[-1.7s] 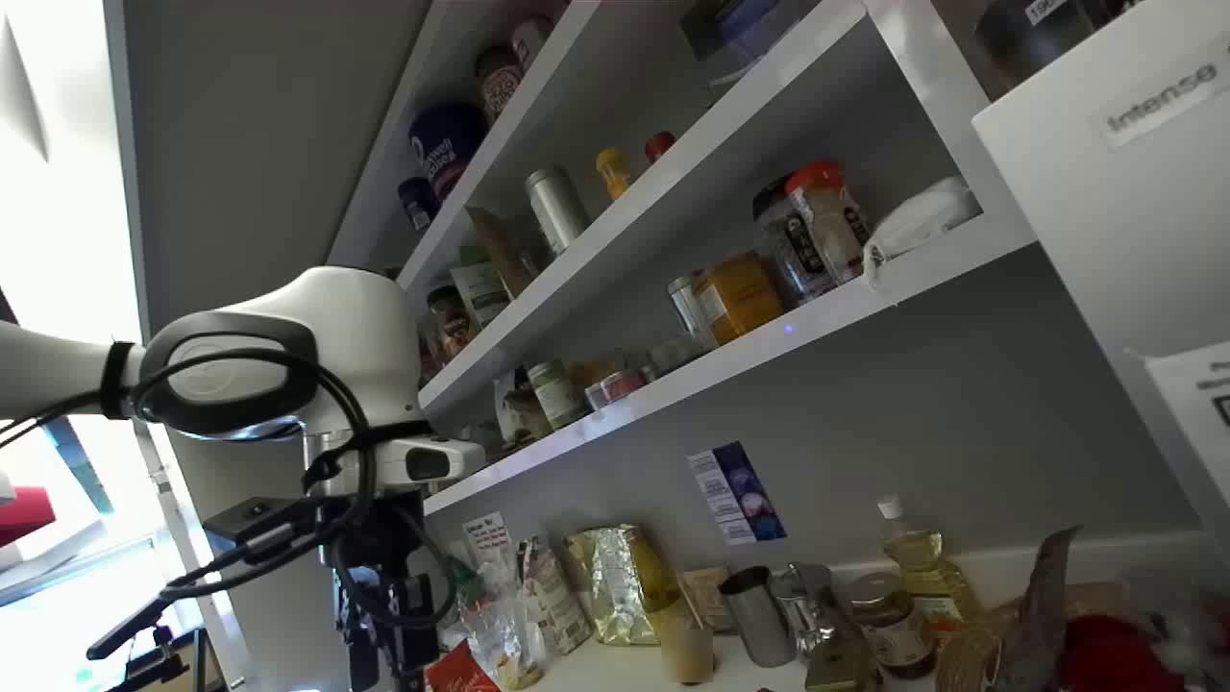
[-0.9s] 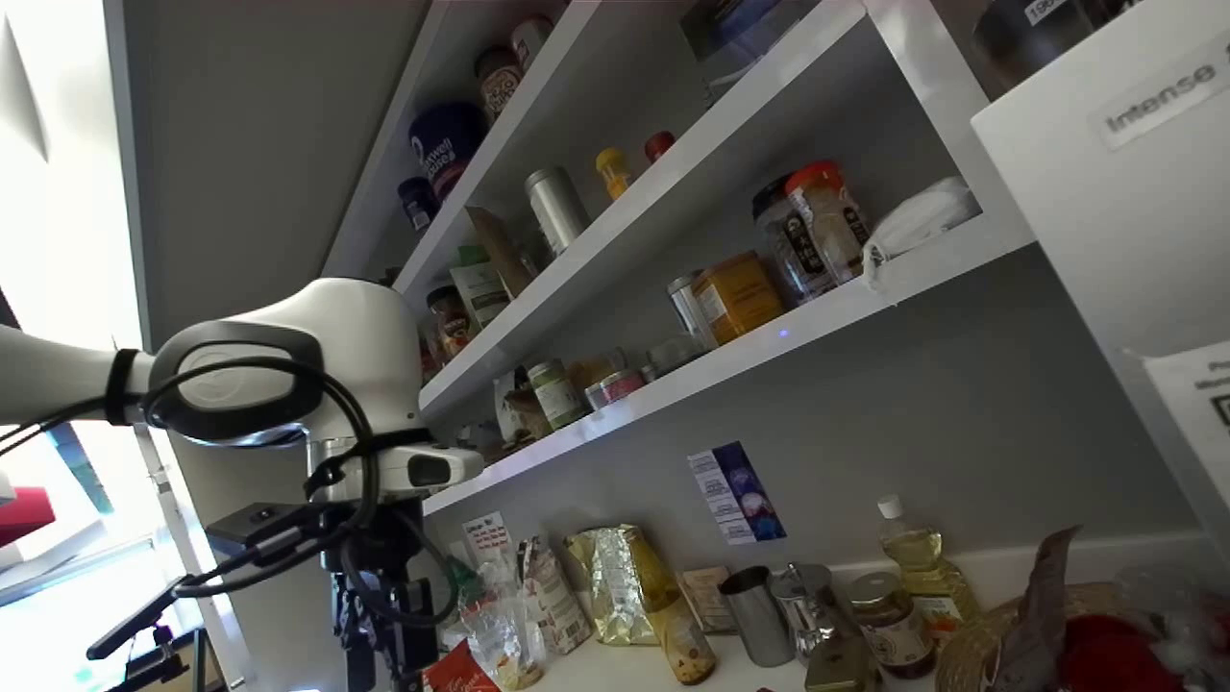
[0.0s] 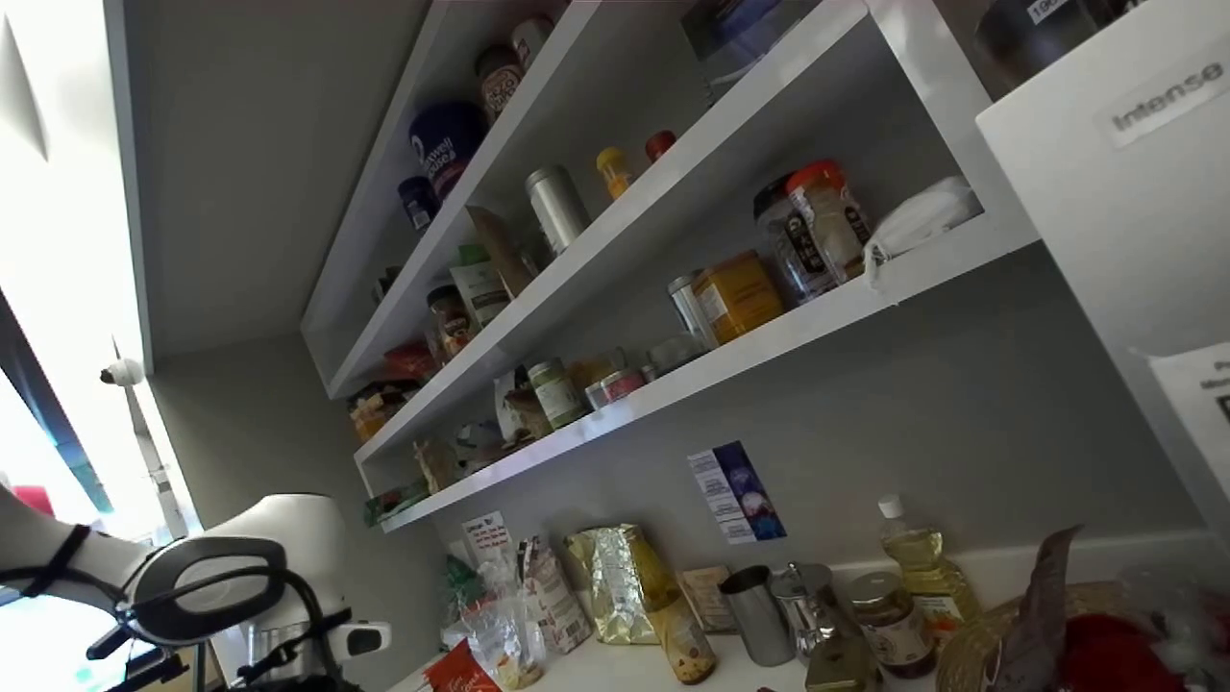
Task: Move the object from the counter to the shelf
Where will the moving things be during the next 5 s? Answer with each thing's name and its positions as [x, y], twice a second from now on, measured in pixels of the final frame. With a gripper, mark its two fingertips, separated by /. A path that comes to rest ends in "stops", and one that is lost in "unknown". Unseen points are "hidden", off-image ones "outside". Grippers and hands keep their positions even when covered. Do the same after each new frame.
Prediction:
gripper: outside outside outside outside outside outside outside outside [443, 681]/outside outside outside

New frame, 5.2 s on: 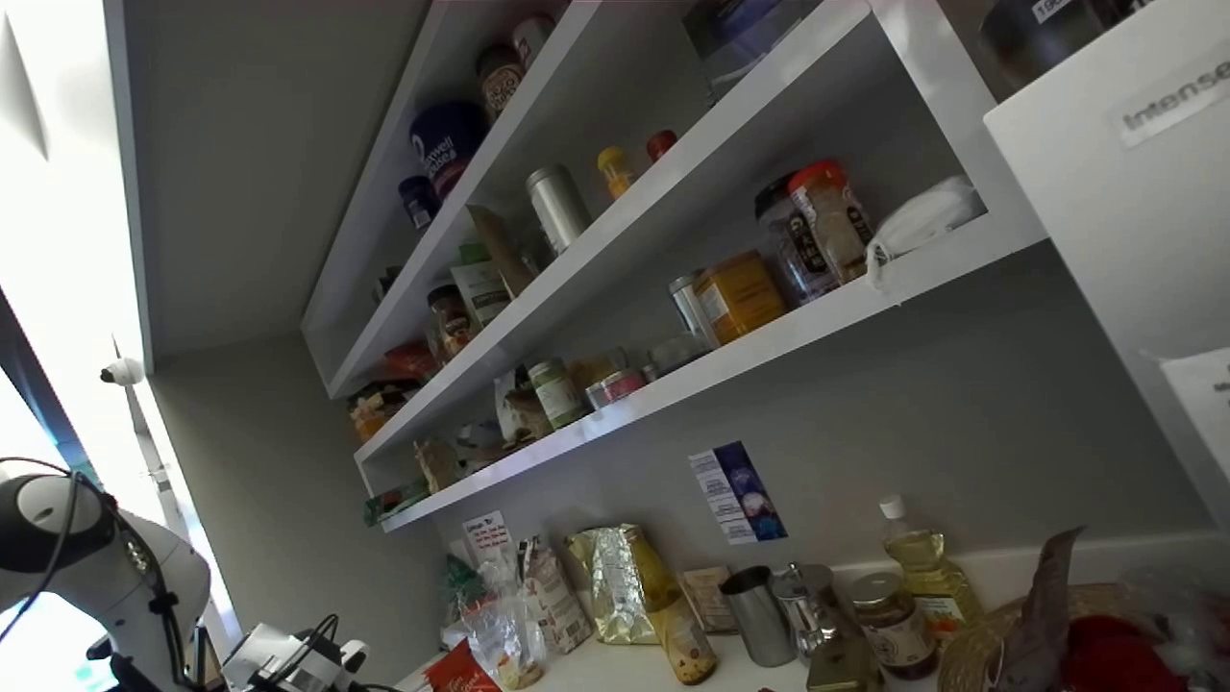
red coffee bag: [465, 680] [465, 680] [465, 680] [465, 680] [465, 680] [465, 680] [465, 680] [458, 683] [431, 683] [408, 675] [410, 656]
gripper: outside outside [452, 687]/outside outside outside outside outside outside outside outside [400, 663]/[399, 664]

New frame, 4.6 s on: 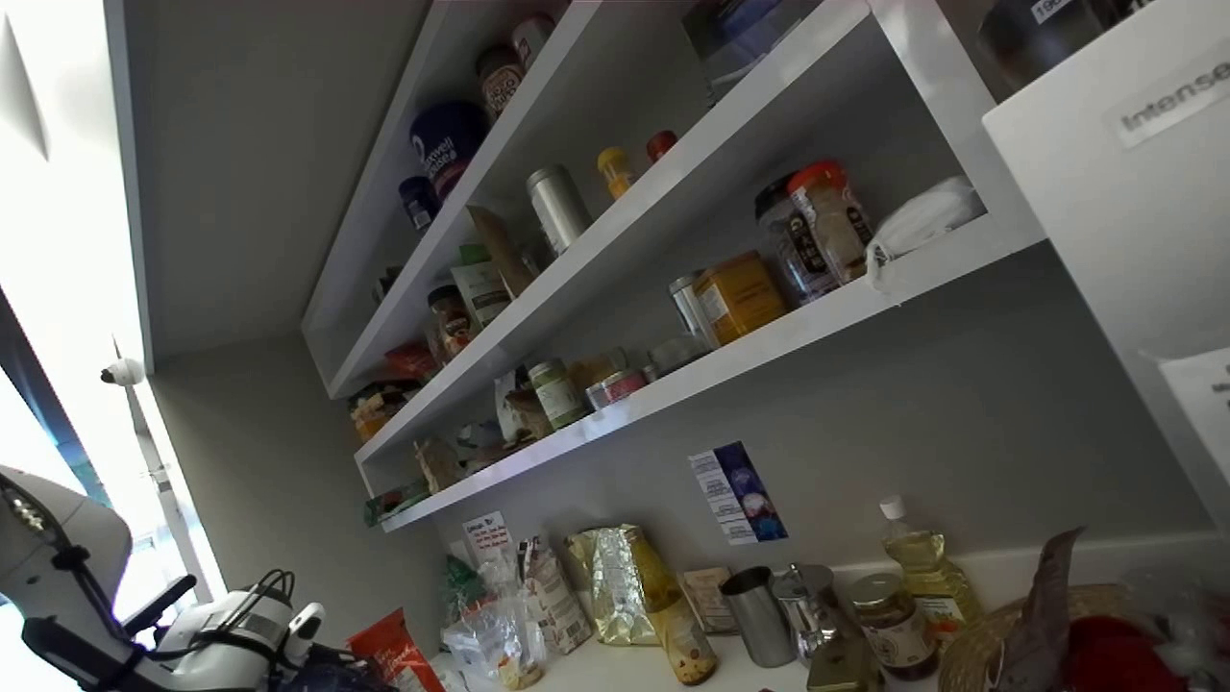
red coffee bag: [404, 673] [411, 652] [419, 631] [437, 609] [482, 590] [506, 502] [531, 448] [553, 406] [563, 364] [580, 354] [595, 337]
gripper: outside [399, 654]/[399, 655] [402, 643]/[402, 644] [435, 629]/[434, 630] [478, 607]/[477, 608] [507, 521]/[506, 522] [527, 461]/[526, 462] [551, 424]/[551, 425] [562, 384]/[562, 385] [583, 373]/[582, 374] [594, 352]/[594, 353]

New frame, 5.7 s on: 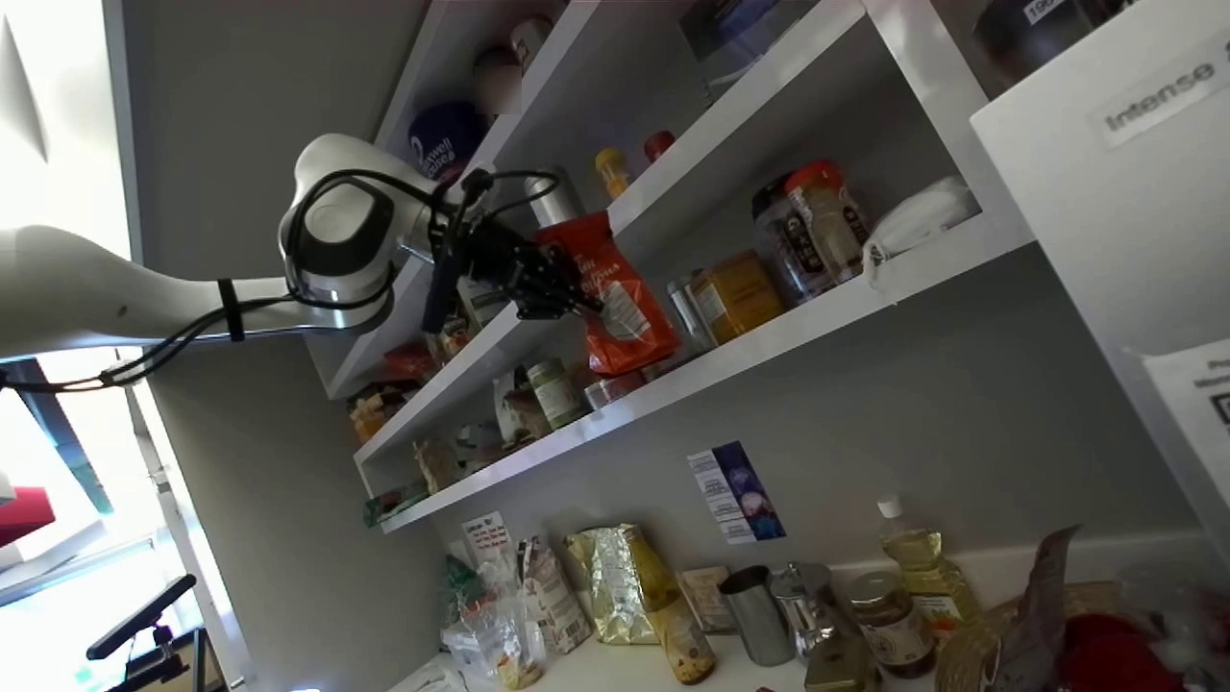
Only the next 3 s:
red coffee bag: [607, 296] [628, 299] [650, 302] [658, 303] stops
gripper: [609, 315]/[608, 316] [631, 318]/[631, 319] [652, 320]/[651, 321] [657, 319]/[656, 320] [667, 316]/[662, 324] [663, 325]/[640, 353] [612, 322]/[588, 365]

